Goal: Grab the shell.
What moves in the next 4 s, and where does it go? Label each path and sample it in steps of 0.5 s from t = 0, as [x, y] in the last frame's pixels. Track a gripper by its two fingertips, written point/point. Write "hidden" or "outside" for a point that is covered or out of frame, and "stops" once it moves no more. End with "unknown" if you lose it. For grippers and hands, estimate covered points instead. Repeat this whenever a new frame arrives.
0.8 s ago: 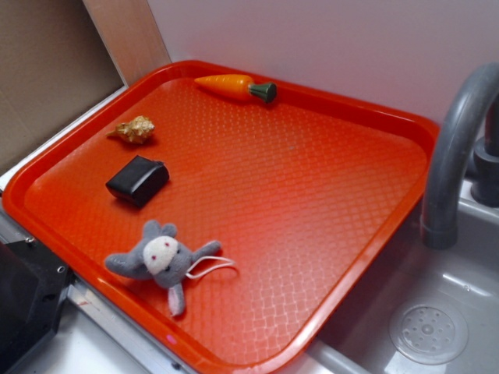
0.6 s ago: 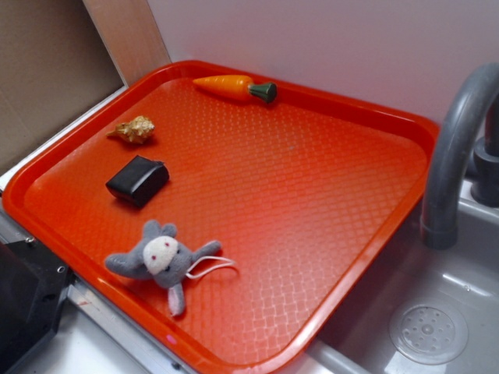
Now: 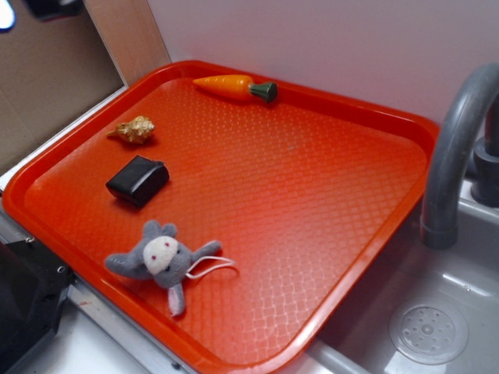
tan spiral seashell: [133, 130] [133, 130] [133, 130] [133, 130] [134, 130] [137, 129] [140, 128] [128, 93] [115, 58]
robot's right gripper: [5, 20]/[59, 9] [72, 42]/[128, 14] [92, 83]/[131, 51] [102, 117]/[131, 86] [112, 142]/[143, 112] [121, 155]/[153, 125] [133, 153]/[160, 129] [120, 117]/[160, 102] [125, 70]/[166, 63]

